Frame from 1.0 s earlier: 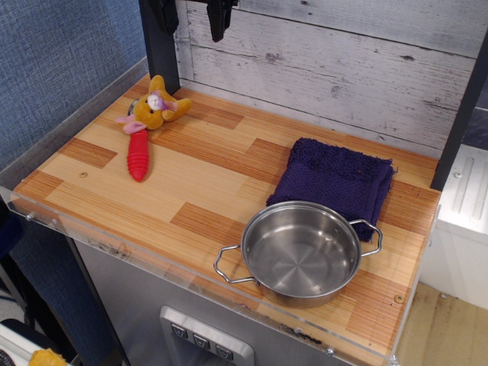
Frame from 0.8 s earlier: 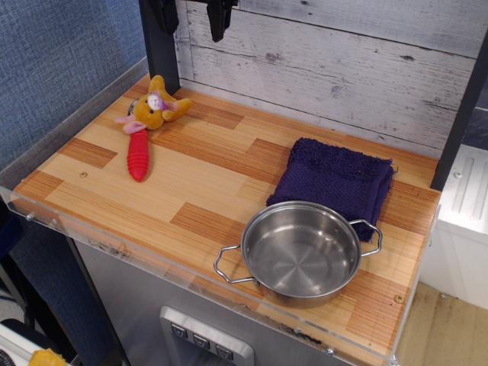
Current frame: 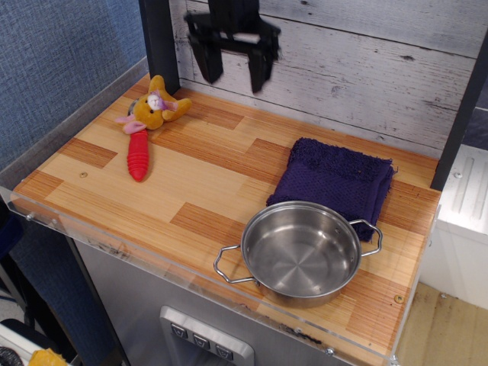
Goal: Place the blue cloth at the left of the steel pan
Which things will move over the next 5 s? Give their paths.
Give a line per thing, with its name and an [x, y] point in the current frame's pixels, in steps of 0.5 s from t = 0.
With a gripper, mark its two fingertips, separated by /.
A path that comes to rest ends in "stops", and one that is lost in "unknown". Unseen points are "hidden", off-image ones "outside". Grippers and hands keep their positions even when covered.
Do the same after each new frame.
dark blue folded cloth: [333, 187] [333, 187] [333, 187] [333, 187] [333, 187] [334, 187] [333, 187] [308, 167] [281, 155] [236, 157] [198, 187]
black robot gripper: [211, 82]/[256, 92] [239, 133]/[284, 151] [257, 168]/[302, 192] [279, 168]/[326, 191] [292, 162]/[337, 183] [290, 166]/[334, 189] [287, 167]/[332, 191] [265, 151]/[308, 173] [240, 141]/[281, 161] [198, 142]/[236, 163] [161, 165]/[197, 191]

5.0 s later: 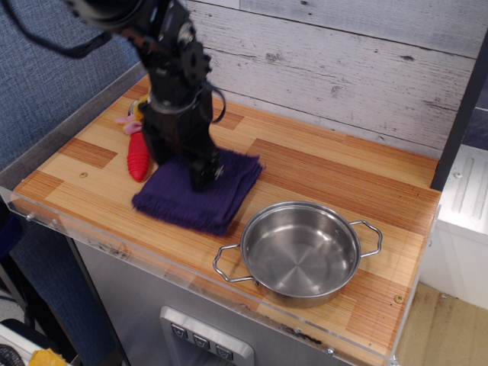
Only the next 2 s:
dark blue folded cloth: [198, 187] [192, 202] [197, 201] stops
black robot gripper: [161, 165]/[197, 191] [157, 173]/[193, 200] [169, 149]/[210, 172] [162, 111]/[206, 131] [156, 74]/[201, 90]

